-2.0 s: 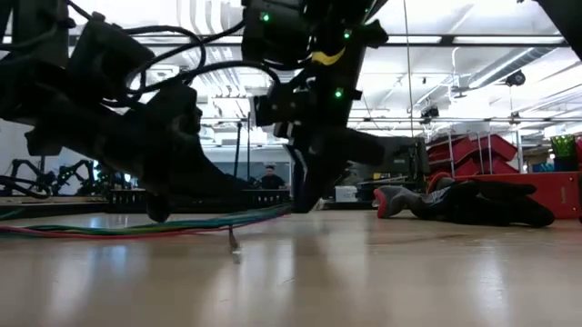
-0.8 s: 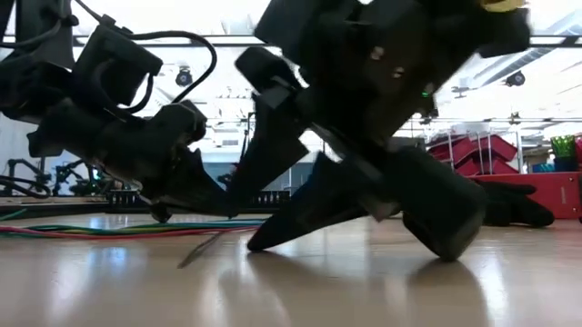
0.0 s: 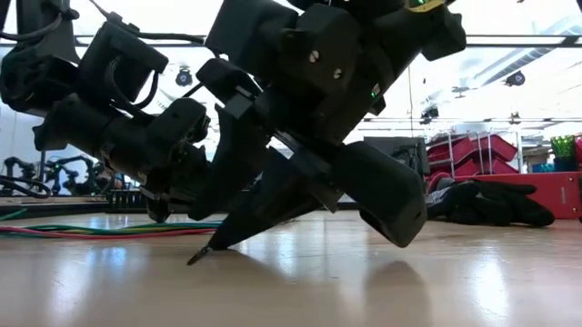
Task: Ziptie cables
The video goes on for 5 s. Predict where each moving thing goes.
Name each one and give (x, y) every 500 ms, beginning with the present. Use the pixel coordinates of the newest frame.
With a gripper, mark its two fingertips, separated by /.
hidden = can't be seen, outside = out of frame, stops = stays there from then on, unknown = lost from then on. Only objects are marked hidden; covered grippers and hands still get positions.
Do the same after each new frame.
black zip tie: (229, 218) (230, 218) (228, 219) (226, 220) (216, 223) (229, 220) (229, 220) (231, 217) stops
right gripper: (193, 216)/(211, 247) (202, 212)/(219, 236) (191, 219)/(212, 243) (180, 226)/(205, 249) (184, 228)/(207, 253) (222, 227)/(238, 251) (178, 222)/(189, 252) (156, 197)/(158, 218) (171, 221)/(183, 264) (187, 209)/(198, 251) (232, 206)/(240, 240)

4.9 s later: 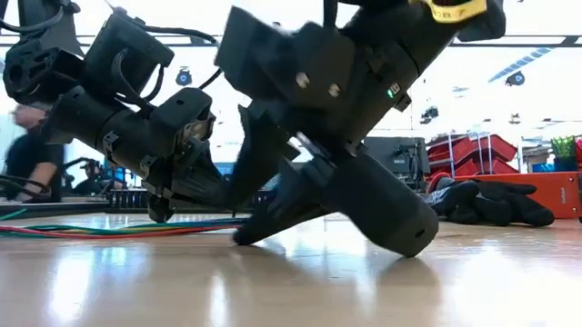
right gripper: (229, 206)/(236, 241) (244, 206)/(259, 237) (193, 211)/(216, 243) (158, 225)/(187, 272) (195, 218)/(218, 257) (233, 211)/(249, 242) (275, 207)/(287, 236) (314, 197)/(324, 227) (317, 188)/(329, 222) (262, 198)/(280, 237) (201, 207)/(224, 248)

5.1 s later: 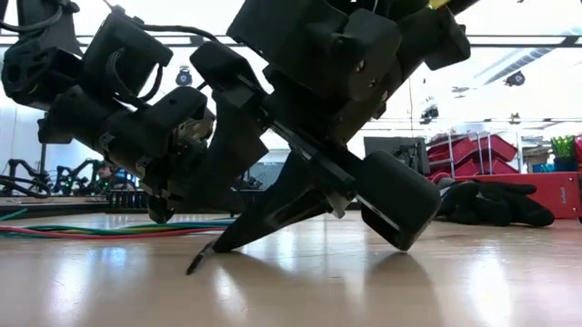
black zip tie: (230, 218) (226, 220) (222, 218) (222, 218) (230, 220) (246, 215) (250, 214) (254, 214) (253, 219) (247, 227) (244, 232)
multicolored cable bundle: (141, 230) (140, 231) (140, 231) (140, 231) (141, 230) (145, 226) (145, 229) (148, 231) (152, 232) stops
left gripper: (244, 208)/(244, 203) (243, 208)/(243, 203) (239, 209)/(239, 204) (241, 207)/(241, 202) (248, 199)/(248, 194) (257, 188)/(257, 183) (260, 190)/(261, 185) (266, 193)/(267, 188) (268, 197)/(268, 191) (263, 208)/(262, 202) (260, 214)/(258, 208)
right gripper: (191, 208)/(216, 249) (170, 203)/(192, 238) (169, 200)/(187, 221) (160, 191)/(172, 205) (171, 213)/(181, 229) (225, 225)/(248, 251) (275, 211)/(308, 246) (274, 206)/(307, 245) (275, 193)/(299, 222) (275, 148)/(284, 166) (268, 137)/(271, 149)

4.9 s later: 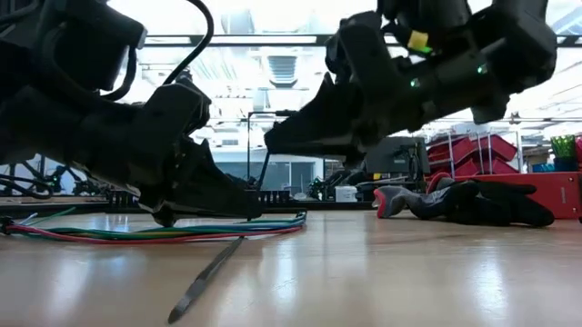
black zip tie: (244, 232) (244, 232) (244, 232) (240, 232) (234, 234) (230, 233) (220, 225) (216, 230) (207, 232) (195, 233) (194, 233)
left gripper: (260, 214)/(258, 208) (260, 214)/(258, 208) (260, 213)/(258, 207) (257, 208)/(256, 201) (254, 190)/(257, 191) (252, 187)/(258, 188) (249, 202)/(250, 197) (240, 202)/(241, 197) (235, 201)/(236, 196) (232, 200)/(232, 195) (230, 201)/(230, 196)
right gripper: (267, 136)/(270, 149) (271, 139)/(273, 148) (256, 140)/(261, 149) (243, 155)/(247, 161) (236, 160)/(239, 165) (239, 159)/(242, 164) (254, 169)/(265, 178) (222, 212)/(256, 245) (180, 208)/(230, 242) (136, 193)/(200, 223) (156, 181)/(200, 201)

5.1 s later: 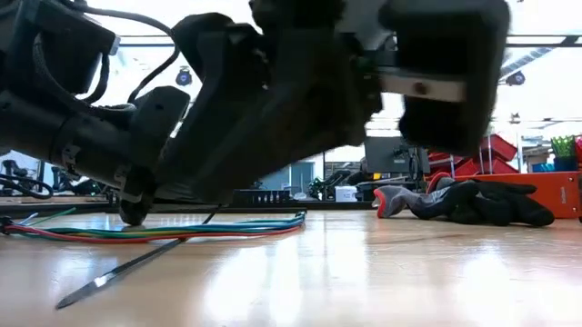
black zip tie: (194, 233) (189, 233) (183, 236) (223, 243) (230, 230) (237, 242) (230, 244) (267, 239) (305, 233) stops
left gripper: (230, 201)/(230, 196) (223, 200)/(224, 195) (209, 211)/(211, 206) (217, 187)/(216, 183) (222, 152)/(221, 148) (218, 159)/(220, 153) (202, 158)/(205, 152) (174, 160)/(179, 155) (145, 162)/(154, 158) (82, 190)/(113, 190) (68, 215)/(100, 215)
right gripper: (160, 179)/(200, 196) (122, 189)/(136, 205) (144, 227)/(150, 239) (299, 244)/(310, 251) (324, 210)/(329, 214) (297, 198)/(307, 202) (195, 233)/(221, 239) (229, 186)/(246, 192) (263, 139)/(270, 145) (176, 191)/(186, 195) (155, 213)/(162, 217)

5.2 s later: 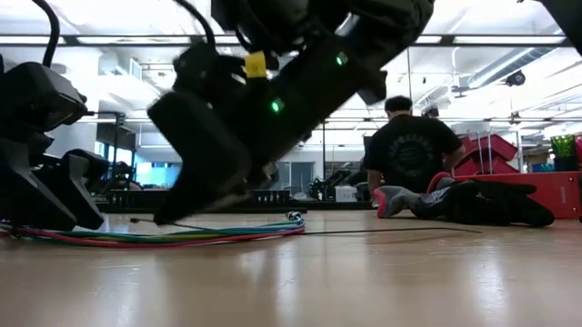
black zip tie: (305, 233) (304, 233) (306, 235) (288, 235) (273, 234) (256, 226) (249, 220) (244, 215) (241, 211) stops
left gripper: (69, 225)/(99, 224) (75, 221)/(105, 219) (86, 210)/(110, 209) (103, 190)/(122, 192) (145, 160)/(141, 161) (150, 126)/(147, 134) (151, 94)/(154, 106) (157, 82)/(159, 92) (159, 70)/(164, 80) stops
right gripper: (156, 218)/(161, 223) (157, 226)/(162, 232) (150, 222)/(155, 227) (144, 193)/(148, 200) (145, 146)/(148, 152) (153, 118)/(156, 124) (154, 102)/(157, 107) (156, 91)/(159, 96) (156, 85)/(159, 91) stops

